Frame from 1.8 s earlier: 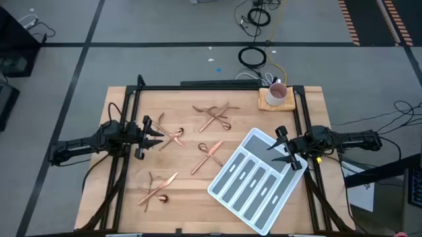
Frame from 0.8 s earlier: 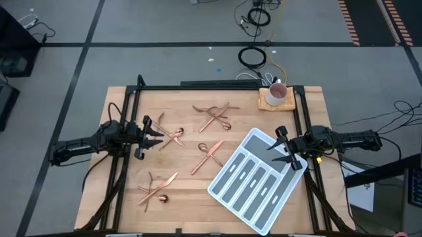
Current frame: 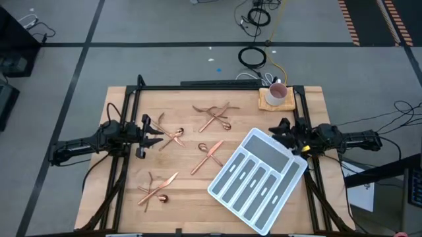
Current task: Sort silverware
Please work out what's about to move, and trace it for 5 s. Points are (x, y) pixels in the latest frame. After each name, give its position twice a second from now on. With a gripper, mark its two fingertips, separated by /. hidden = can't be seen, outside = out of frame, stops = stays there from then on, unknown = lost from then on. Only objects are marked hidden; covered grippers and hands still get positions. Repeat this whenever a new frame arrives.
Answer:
copper spoon: (172, 138) (172, 138) (172, 138) (172, 138) (172, 138) (172, 138) (172, 138) (172, 138) (172, 139) (173, 141) (185, 138)
robot's left gripper: (164, 135)/(164, 140) (160, 130)/(159, 135) (149, 111)/(148, 115) (173, 114)/(175, 118) (183, 123)/(185, 129) (180, 115)/(184, 122) (176, 121)/(179, 127) (180, 121)/(182, 127) (181, 126)/(182, 132) (183, 132)/(183, 132) (186, 123)/(186, 123)
robot's right gripper: (271, 134)/(269, 129) (271, 119)/(272, 116) (271, 119)/(271, 116) (271, 120)/(271, 116) (268, 123)/(270, 118) stops

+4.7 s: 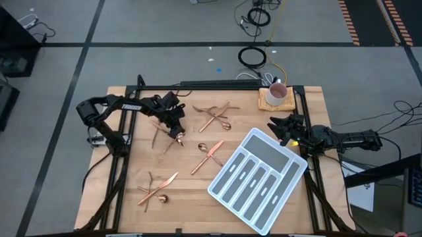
copper spoon: (174, 142) (192, 135) (209, 146) (223, 161) (227, 168) (227, 172) stops
robot's left gripper: (184, 131)/(184, 131) (197, 115)/(197, 115) (216, 135)/(216, 135) (234, 147)/(234, 147) (237, 160)/(237, 160) (236, 160)/(236, 160) (237, 162)/(237, 162) (237, 160)/(237, 162) (238, 154)/(239, 158) (216, 133)/(218, 137) (221, 137)/(222, 141)

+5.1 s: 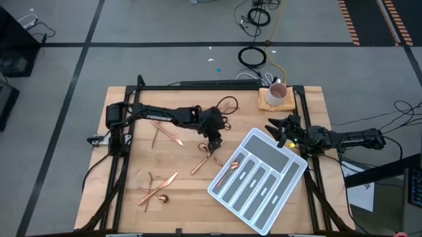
copper knife: (208, 157) (208, 157) (208, 158) (208, 159) (209, 159) (210, 159) (212, 159) (213, 159) (214, 161) stops
robot's left gripper: (220, 136)/(221, 141) (217, 136)/(218, 140) (216, 139)/(217, 142) (215, 144)/(216, 147) (216, 146)/(216, 149) (216, 142)/(217, 145) (214, 139)/(216, 141) (217, 142)/(218, 145) (219, 147)/(220, 150) (219, 147)/(221, 149) (219, 152)/(220, 154)

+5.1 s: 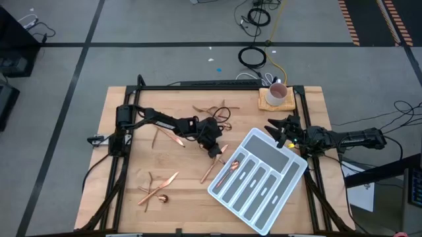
copper knife: (215, 163) (210, 160) (211, 151) (214, 144) (218, 142) (224, 135) (224, 135) (220, 139) (218, 141) stops
copper spoon: (211, 153) (212, 152) (213, 151) (213, 151) (213, 151) (216, 147) (216, 146) (216, 143) stops
robot's left gripper: (219, 153)/(220, 155) (220, 152)/(220, 152) (222, 141)/(222, 141) (221, 132)/(221, 132) (224, 130)/(224, 130) (224, 125)/(224, 125) (224, 125)/(224, 125) (224, 124)/(224, 124) (219, 127)/(219, 127) (203, 118)/(203, 118) (196, 114)/(196, 114)
robot's right gripper: (264, 126)/(268, 120) (264, 126)/(268, 120) (264, 126)/(268, 120) (264, 126)/(268, 120) (260, 129)/(264, 126) (258, 130)/(262, 127) (250, 126)/(255, 120) (228, 138)/(232, 131) (226, 133)/(231, 127) (217, 129)/(225, 125) (215, 131)/(223, 127)

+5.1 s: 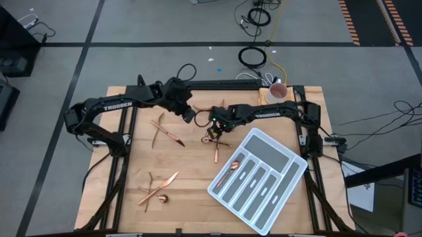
copper knife: (218, 142) (218, 142) (218, 142) (222, 139) (220, 140) (225, 117) (237, 142) (249, 173) (247, 176) (244, 178) (241, 181)
robot's right gripper: (215, 131)/(223, 127) (213, 132)/(222, 128) (215, 134)/(221, 132) (218, 133)/(218, 133) (213, 130)/(213, 130) (225, 108)/(225, 108) (239, 135)/(239, 135) (251, 167)/(251, 167) (249, 170)/(249, 170) (247, 170)/(247, 170) (242, 172)/(242, 172)

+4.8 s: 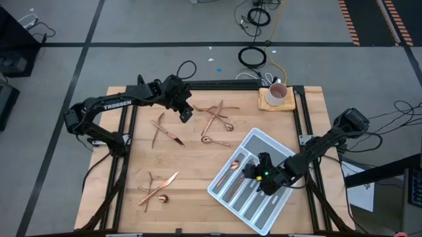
robot's left gripper: (193, 109)/(193, 109) (193, 109)/(193, 109) (193, 109)/(193, 109) (194, 108)/(194, 108) (194, 111)/(194, 111) (153, 126)/(153, 126) (155, 144)/(155, 144) (157, 163)/(158, 164) (154, 183)/(155, 183) (146, 186)/(148, 187) (146, 182)/(152, 186)
robot's right gripper: (242, 171)/(242, 171) (242, 172)/(243, 172) (240, 174)/(246, 175) (232, 169)/(236, 170) (227, 128)/(230, 124) (214, 141)/(216, 132) (227, 145)/(229, 136) (243, 144)/(243, 135) (249, 127)/(250, 118) (251, 124)/(252, 115) (251, 124)/(252, 115)

